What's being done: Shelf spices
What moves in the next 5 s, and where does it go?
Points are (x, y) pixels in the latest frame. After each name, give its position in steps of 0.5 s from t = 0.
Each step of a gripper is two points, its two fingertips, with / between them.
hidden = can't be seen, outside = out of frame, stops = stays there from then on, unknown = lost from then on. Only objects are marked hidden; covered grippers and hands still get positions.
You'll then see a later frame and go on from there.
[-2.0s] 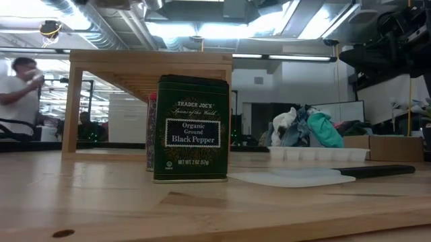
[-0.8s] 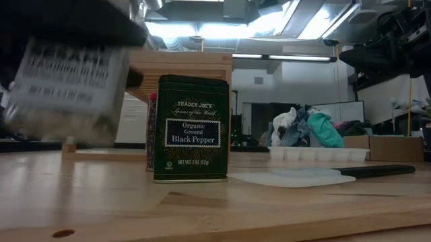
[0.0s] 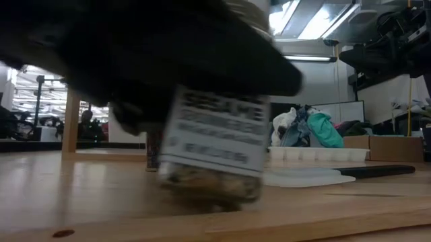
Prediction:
bagel seasoning jar: (225, 94) (255, 96) (205, 98) stops
robot's left gripper: (262, 129)/(291, 113) (279, 131)/(310, 118) (252, 162)/(298, 148) (241, 127)/(285, 105) (202, 1)/outside outside outside outside (79, 2)/outside (81, 15)/outside (75, 29)/(67, 9)
robot's right gripper: (341, 55)/(340, 56) (341, 55)/(340, 56) (341, 55)/(340, 56) (341, 55)/(340, 56) (341, 55)/(340, 56) (342, 46)/(341, 46) (357, 33)/(355, 34) outside outside outside outside/(289, 9)

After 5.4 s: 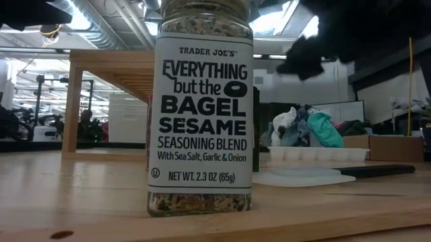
robot's left gripper: (69, 14)/outside (60, 11)/outside stops
robot's right gripper: (295, 55)/(276, 71) (283, 87)/(263, 102) (245, 105)/(230, 116) (219, 101)/(207, 112) (228, 88)/(216, 99) outside outside outside/(214, 0) (206, 46)/(206, 50) (203, 59)/(203, 63) (202, 57)/(204, 68)

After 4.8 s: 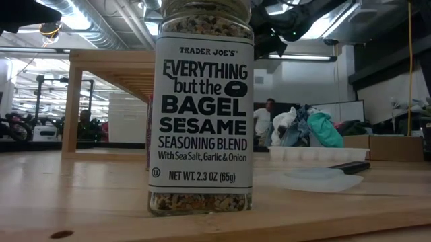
red patterned paprika tin: (168, 132) (168, 132) (168, 132) (168, 132) (168, 132) (166, 132) (157, 131) (156, 131) (152, 110) (148, 32) hidden
wooden slatted shelf: (148, 104) (148, 104) (148, 104) (148, 104) (148, 104) (146, 104) (135, 104) stops
robot's left gripper: (59, 12)/outside (58, 13)/outside (58, 15)/outside (57, 15)/outside (45, 26)/(13, 2) (41, 39)/(8, 19) stops
robot's right gripper: (203, 58)/(204, 68) (199, 38)/(200, 53) outside outside (249, 12)/(231, 33) (209, 107)/(204, 106) (180, 94)/(181, 99) (177, 135)/(178, 132) (174, 131)/(176, 131) (177, 27)/(179, 40) outside

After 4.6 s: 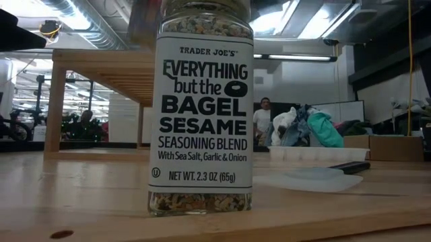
robot's right gripper: (180, 1)/(183, 15) outside (202, 21)/(204, 27) (196, 51)/(198, 54) (197, 52)/(199, 56) (196, 51)/(199, 55) (194, 47)/(197, 52) (194, 48)/(200, 55) (194, 47)/(200, 55) (196, 35)/(202, 44) outside/(207, 12)

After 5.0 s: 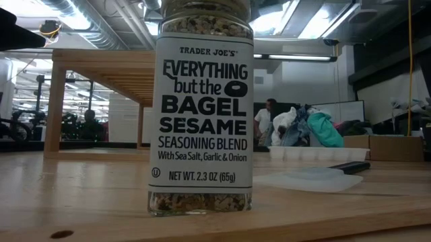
bagel seasoning jar: (202, 99) (202, 99) (202, 99) (202, 99) (202, 99) (202, 99) (203, 99) (207, 98) (209, 95) (210, 86) (211, 51)
robot's left gripper: (40, 38)/(6, 17) (10, 32)/outside (14, 45)/outside (93, 77)/(10, 41) (103, 72)/(18, 33) (136, 84)/(86, 47) (186, 110)/(161, 88) (214, 117)/(216, 99) (218, 113)/(224, 92) (224, 106)/(226, 81) (164, 22)/outside
robot's right gripper: outside/(207, 12) outside (357, 4)/(309, 48) (302, 15)/(273, 74) (283, 83)/(253, 128) (259, 63)/(235, 121) (245, 41)/(224, 104) (239, 47)/(222, 104) (225, 62)/(214, 113) (163, 120)/(168, 145) (167, 85)/(169, 118)

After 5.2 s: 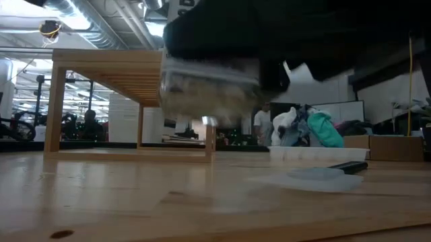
bagel seasoning jar: (212, 37) (177, 7) (174, 7) (183, 24) (178, 34) (178, 34) (176, 26) (122, 126) (61, 146) (37, 145) (37, 145)
robot's left gripper: outside (47, 30)/outside (49, 42)/(4, 12) (49, 42)/(4, 11) (47, 53)/(0, 27) (39, 69)/outside (21, 34)/outside outside outside outside outside
robot's right gripper: (164, 21)/(169, 63) outside outside/(167, 4) (167, 40)/(172, 46) (166, 49)/(174, 55) (170, 35)/(178, 44) outside outside outside outside (429, 10)/(298, 82)

